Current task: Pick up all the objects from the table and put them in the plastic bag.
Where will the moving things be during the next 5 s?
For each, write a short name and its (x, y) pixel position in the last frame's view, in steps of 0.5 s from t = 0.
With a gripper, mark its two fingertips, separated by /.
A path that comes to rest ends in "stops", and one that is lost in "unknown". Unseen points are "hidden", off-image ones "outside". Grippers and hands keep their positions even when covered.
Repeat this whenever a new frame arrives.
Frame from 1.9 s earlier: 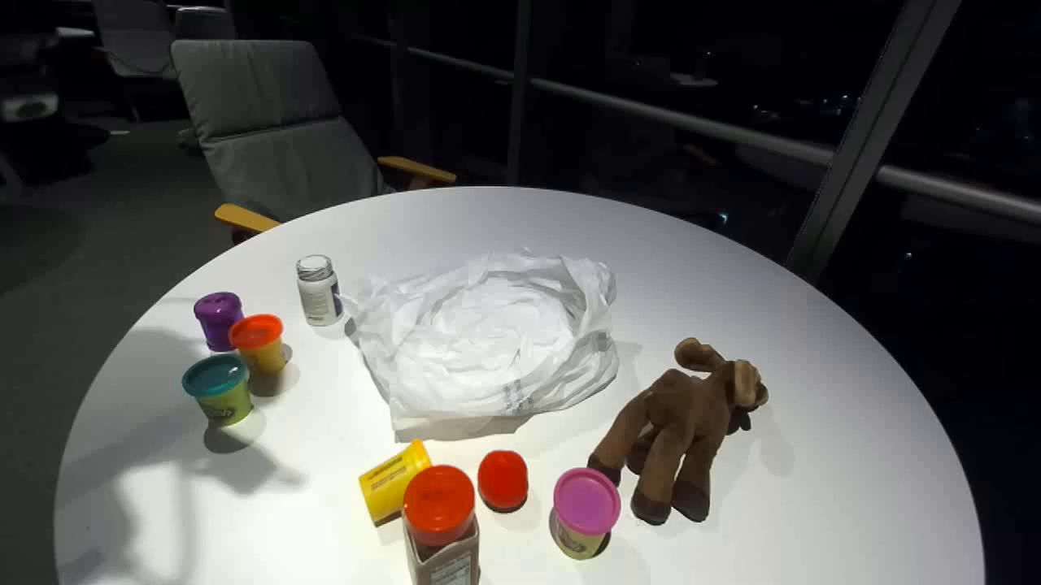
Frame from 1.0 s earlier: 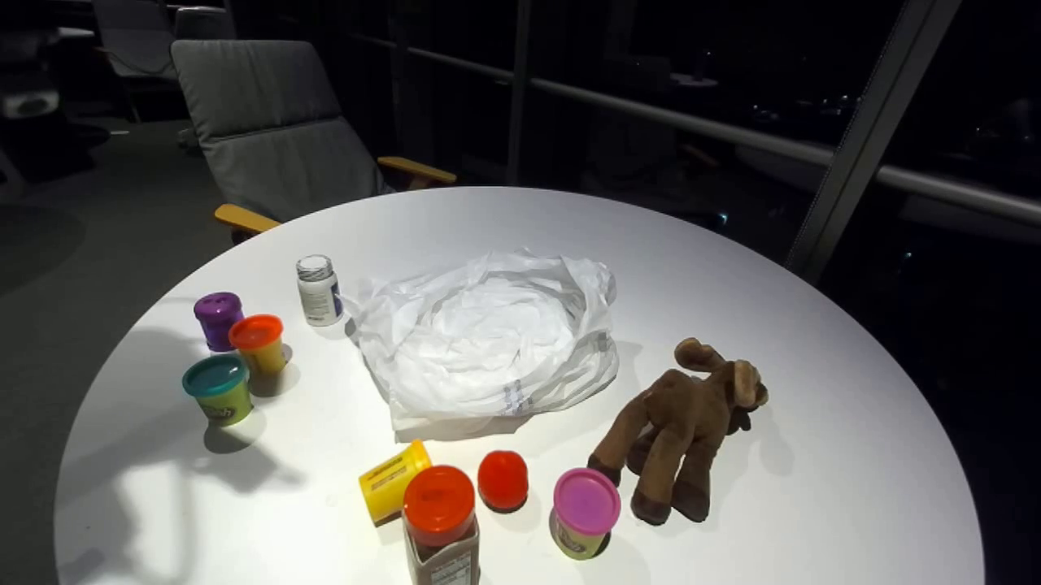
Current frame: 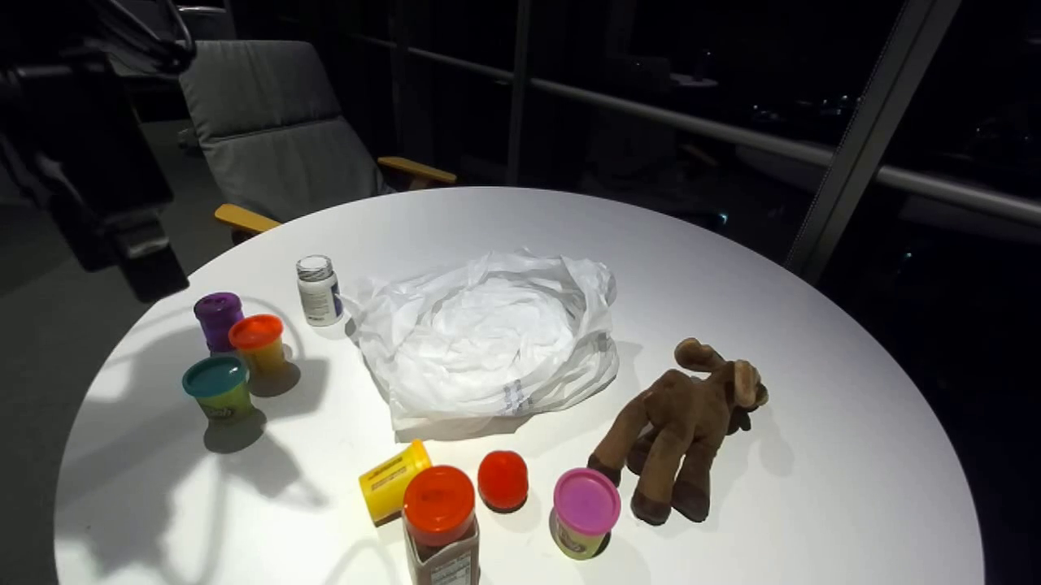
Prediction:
yellow play-doh tub: (395, 481) (395, 481) (395, 481) (400, 475) (405, 470) (408, 456) (407, 455) (412, 446) (416, 452) (397, 434) (410, 341)
white plastic bag: (485, 338) (485, 338) (485, 338) (485, 338) (485, 338) (485, 338) (485, 338) (485, 338) (488, 340) (478, 362) (464, 360)
gripper: (170, 289)/(113, 265) (258, 403)/(212, 363) (310, 504)/(262, 444) (352, 510)/(308, 445) (381, 486)/(345, 427) (399, 491)/(369, 434) (416, 485)/(394, 426) (418, 475)/(410, 443) (424, 488)/(417, 458) (394, 470)/(384, 440) (421, 366)/(405, 347)

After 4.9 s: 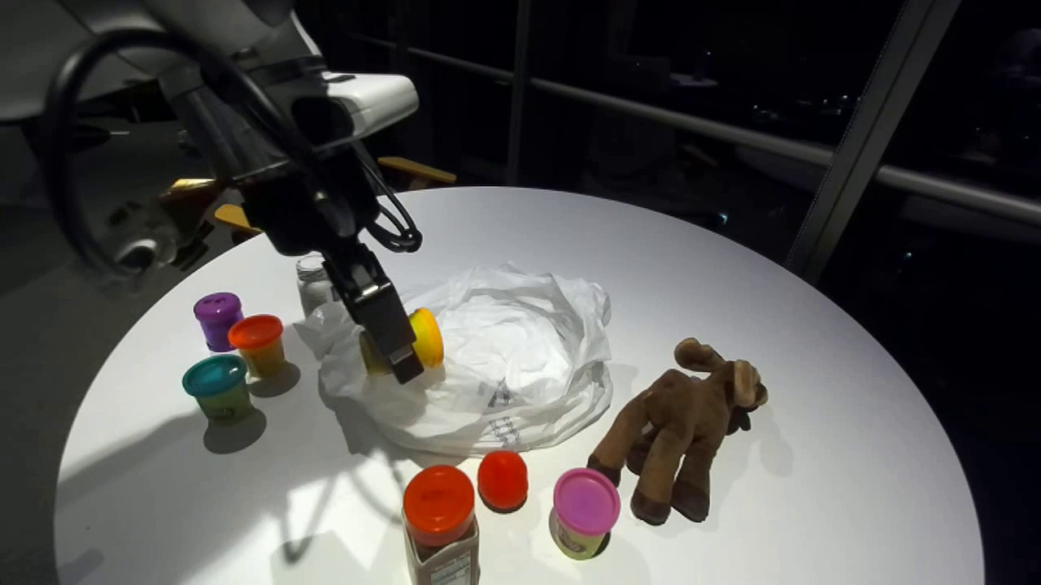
yellow play-doh tub: (403, 343) (446, 331) (472, 336) (493, 339) stops
gripper: (414, 373)/(398, 353) (462, 357)/(443, 342) (490, 356)/(475, 342) (510, 337)/(478, 311) (402, 365)/(357, 333) (314, 297)/(257, 273) (293, 276)/(229, 259) (293, 276)/(229, 259) (240, 293)/(191, 266) (200, 328)/(164, 289) (202, 384)/(165, 342)

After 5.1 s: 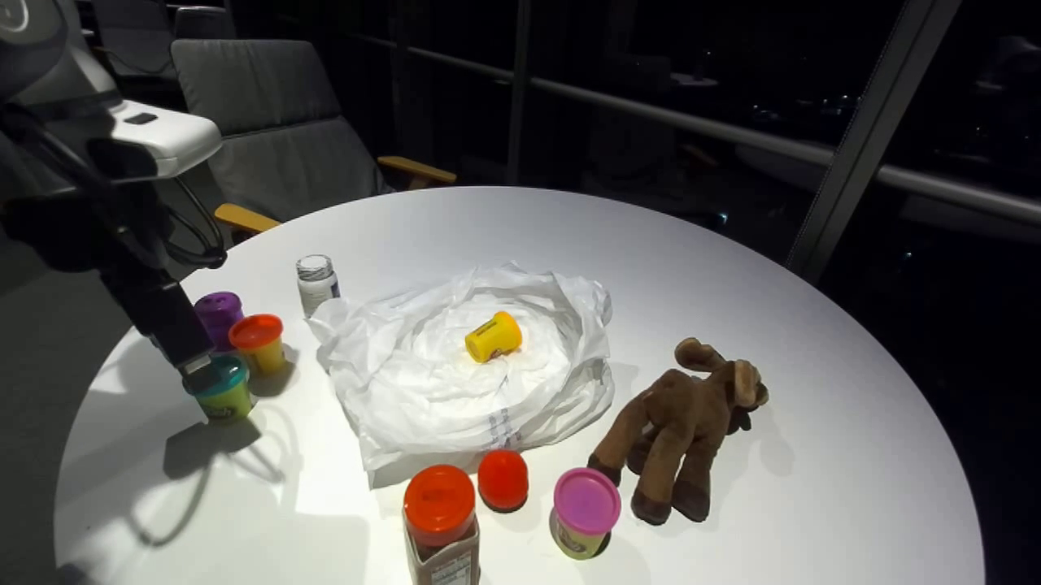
green tub with teal lid: (220, 390) (220, 390) (220, 387) (233, 364) (272, 299) (473, 267) (512, 349) (533, 349) (545, 343) stops
gripper: (206, 382)/(168, 342) (243, 392)/(201, 357) (251, 408)/(221, 379) (244, 390)/(226, 370) (309, 311)/(293, 296) (507, 279)/(485, 266) (531, 365)/(516, 346) (553, 327)/(528, 290) (444, 232)/(409, 205) (250, 276)/(202, 260) (237, 312)/(186, 295)

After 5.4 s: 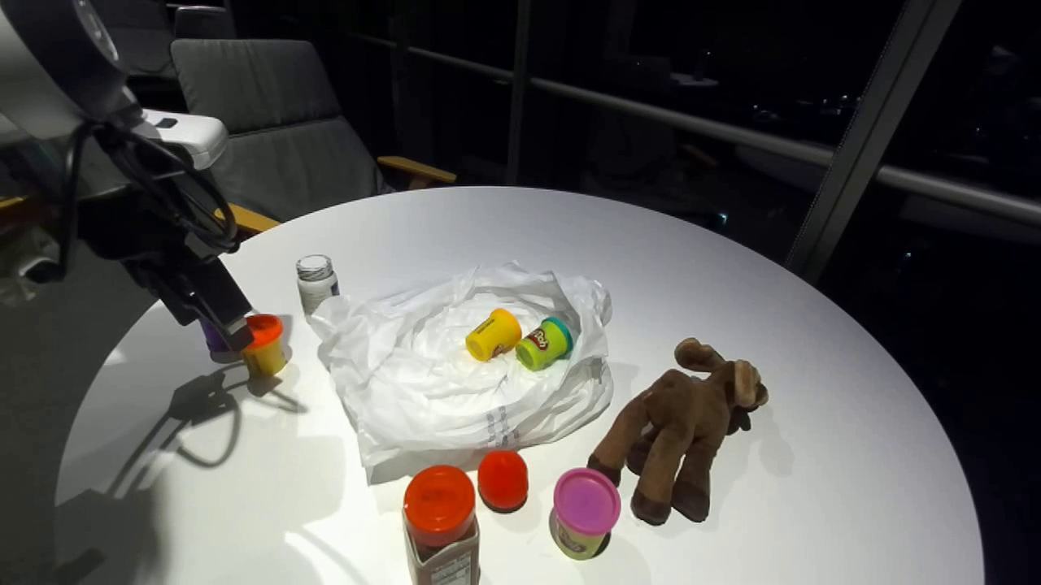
yellow tub with orange lid: (259, 345) (259, 345) (263, 345) (282, 328) (342, 307) (449, 360) (484, 380) stops
gripper: (242, 343)/(191, 320) (246, 340)/(197, 317) (271, 345)/(244, 331) (281, 338)/(256, 324) (351, 281)/(328, 267) (462, 354)/(439, 333) (499, 366)/(469, 334) (414, 242)/(384, 221) (336, 229)/(316, 204) (327, 271)/(310, 240) (324, 282)/(308, 251)

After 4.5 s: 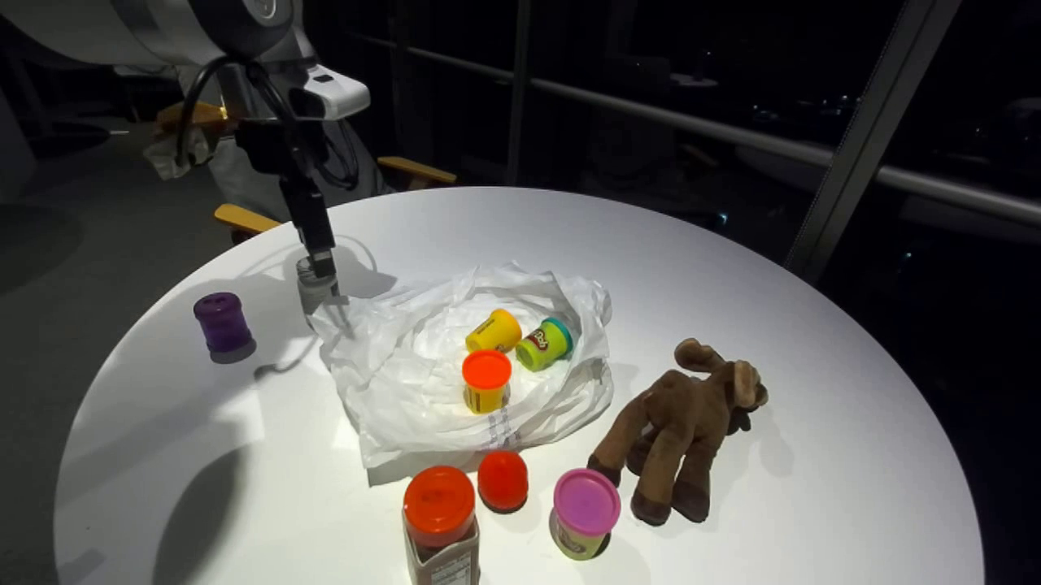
small white bottle: (319, 291) (319, 291) (328, 266) (341, 229) (384, 238) (436, 260) (470, 277) (477, 288) stops
gripper: (327, 273)/(310, 242) (323, 282)/(308, 251) (319, 280)/(311, 264) (334, 230)/(325, 216) (390, 169)/(378, 158) (448, 239)/(437, 226) (471, 264)/(463, 249) (478, 280)/(473, 264) (467, 248)/(452, 219) (309, 225)/(286, 206) (218, 277)/(192, 257)

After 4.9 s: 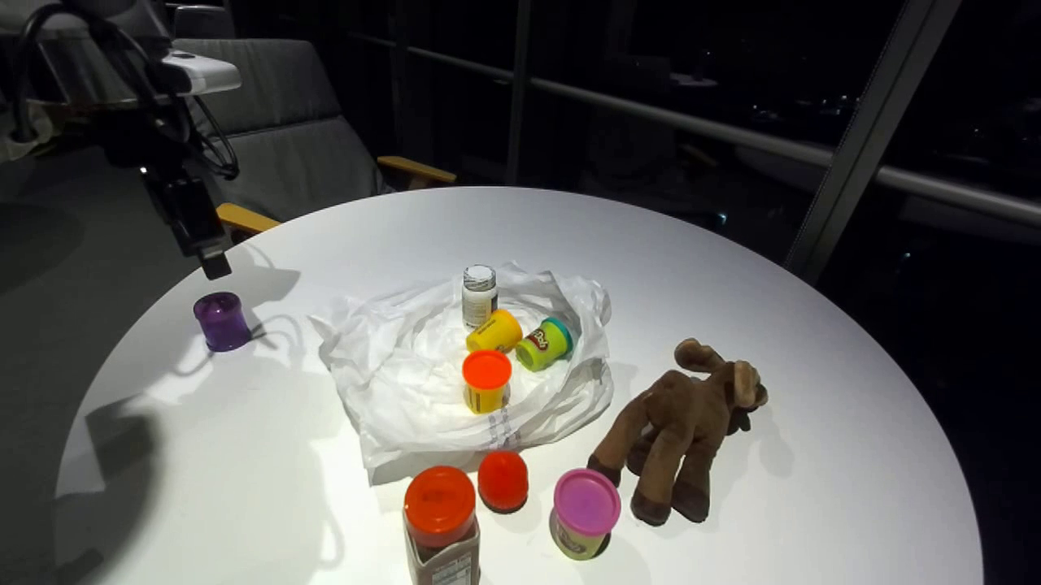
purple shaker: (221, 322) (221, 322) (221, 322) (221, 322) (227, 322) (255, 292) (328, 240) (398, 288) (441, 318) stops
gripper: (221, 273)/(196, 253) (217, 294)/(191, 268) (235, 313)/(209, 285) (239, 336)/(213, 305) (248, 336)/(231, 315) (264, 302)/(251, 286) (364, 228)/(352, 212) (448, 300)/(437, 279) (454, 335)/(449, 312) (451, 333)/(442, 301) (430, 306)/(399, 274)

